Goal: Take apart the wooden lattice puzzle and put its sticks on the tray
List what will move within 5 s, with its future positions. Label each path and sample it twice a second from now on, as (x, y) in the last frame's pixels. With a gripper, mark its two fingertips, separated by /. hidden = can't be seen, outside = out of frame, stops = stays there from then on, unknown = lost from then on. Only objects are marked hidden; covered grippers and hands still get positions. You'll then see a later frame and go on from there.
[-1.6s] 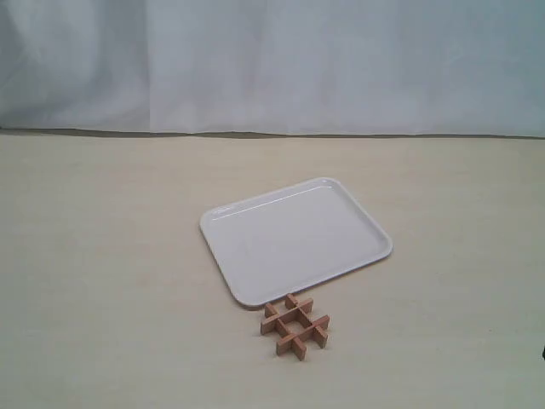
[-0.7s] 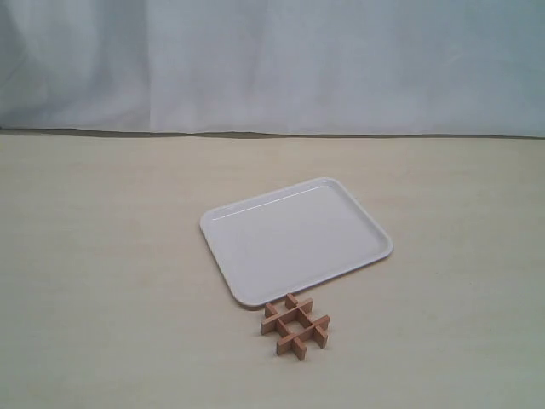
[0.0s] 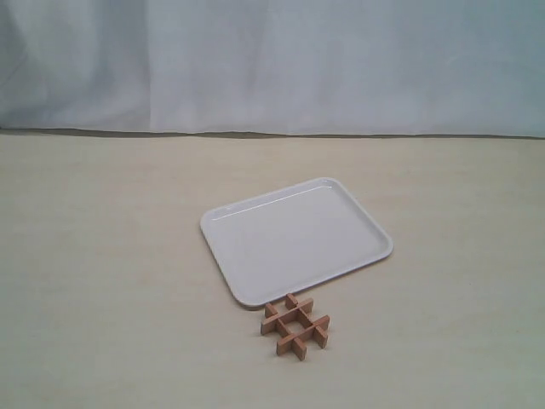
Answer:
notched wooden stick: (287, 316) (287, 316) (287, 316) (287, 316) (287, 316) (287, 316) (287, 315) (285, 313) (285, 312) (281, 306) (275, 282)
notched wooden stick: (303, 335) (303, 335) (303, 335) (303, 335) (303, 335) (303, 335) (303, 335) (304, 334) (302, 334) (295, 331) (292, 335)
robot's right gripper: outside (473, 121)/(478, 119) (364, 212)/(364, 209) (337, 260)/(336, 257) (313, 289)/(307, 275) (316, 302)/(310, 288) (318, 313)/(311, 299) (315, 312)/(307, 296) (316, 316)/(304, 290) (306, 309)/(304, 304) (304, 291)/(302, 286)

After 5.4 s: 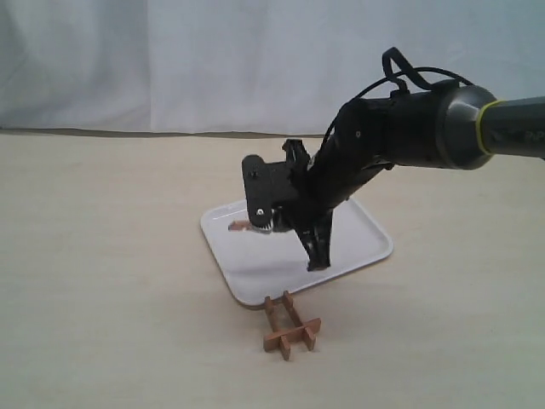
notched wooden stick: (255, 225) (242, 184) (304, 196) (330, 209) stops
notched wooden stick: (292, 335) (292, 335) (292, 335) (292, 335) (292, 335) (292, 335) (292, 335) (292, 335) (293, 336) (293, 338) (287, 308)
robot's right gripper: (280, 231)/(279, 226) (260, 195)/(261, 190) (331, 207)/(332, 203) (341, 223)/(356, 202) (328, 241)/(346, 214) (344, 312)/(340, 275) (337, 327)/(325, 289) (328, 335)/(318, 307) (324, 343)/(317, 321) (320, 333)/(319, 328) (315, 305)/(314, 300)

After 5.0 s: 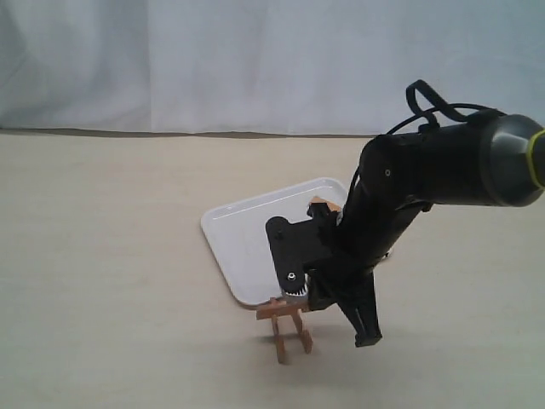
notched wooden stick: (287, 308) (264, 220) (300, 202) (320, 198) hidden hidden hidden hidden hidden hidden (323, 220)
notched wooden stick: (300, 323) (300, 323) (300, 323) (300, 323) (300, 323) (300, 323) (300, 323) (300, 323) (300, 323) (297, 275) (310, 217)
robot's right gripper: (315, 305)/(314, 300) (291, 226)/(291, 220) (312, 216)/(314, 212) (342, 205)/(344, 201) (342, 213)/(345, 204) (315, 226)/(334, 202) (297, 301)/(325, 285) (286, 310)/(314, 293) (286, 324)/(313, 307) (291, 278)/(294, 276) (304, 217)/(307, 214)

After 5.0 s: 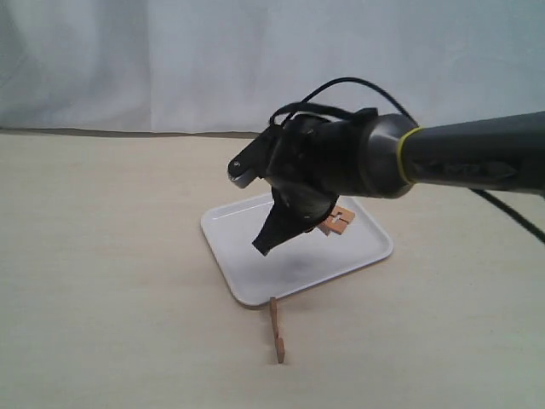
notched wooden stick: (310, 217) (302, 236) (303, 241) (303, 243) hidden hidden (303, 243) hidden hidden hidden (303, 243)
robot's right gripper: (304, 217)/(307, 214) (296, 230)/(303, 221) (257, 249)/(278, 225) (249, 307)/(280, 279) (256, 339)/(295, 310) (267, 330)/(274, 325) (253, 238)/(256, 236) (270, 325)/(297, 302) (251, 320)/(280, 297) (264, 310)/(267, 308) (262, 281)/(269, 274)

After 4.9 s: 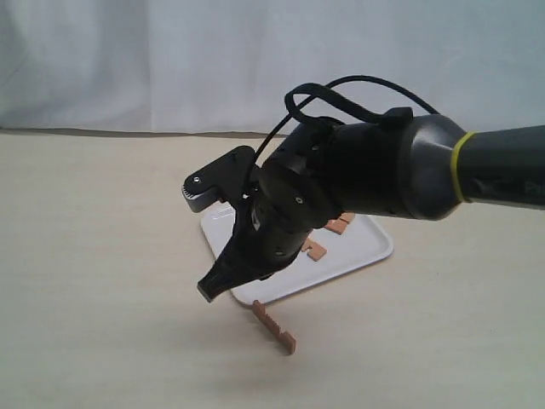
notched wooden stick: (274, 327) (274, 327) (273, 328) (272, 327) (258, 265) (252, 249) (251, 265) (250, 271) stops
robot's right gripper: (252, 268)/(255, 265) (255, 342)/(285, 312) (250, 349)/(277, 321) (267, 332)/(270, 329) (242, 259)/(246, 256) (247, 260)/(267, 252) (282, 236)/(291, 231) (378, 312)/(381, 311) (503, 230)/(508, 229) outside outside

